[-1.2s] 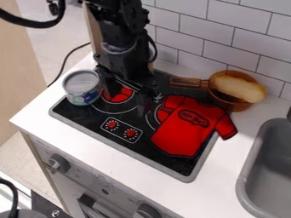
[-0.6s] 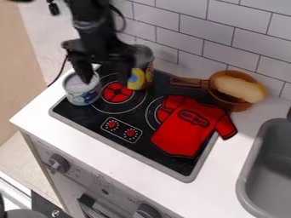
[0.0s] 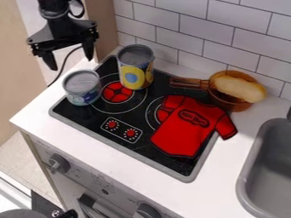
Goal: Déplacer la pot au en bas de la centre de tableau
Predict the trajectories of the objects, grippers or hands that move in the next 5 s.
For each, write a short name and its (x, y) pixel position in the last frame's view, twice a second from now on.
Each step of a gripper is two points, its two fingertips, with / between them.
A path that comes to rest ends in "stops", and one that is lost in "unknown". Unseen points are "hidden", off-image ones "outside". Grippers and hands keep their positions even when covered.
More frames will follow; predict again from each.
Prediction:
short blue-green tin can: (83, 88) (83, 88) (83, 88) (83, 88) (83, 89) (91, 95) (105, 103) (125, 106) (140, 111) stops
black robot gripper: (55, 70)/(90, 61) (41, 70)/(72, 55) (39, 78)/(64, 61) (49, 86)/(70, 67) (58, 92)/(78, 73) (67, 102)/(87, 81) (80, 114)/(101, 91) (99, 116)/(121, 93) (105, 114)/(130, 94) (88, 101)/(117, 90) (68, 91)/(100, 85)

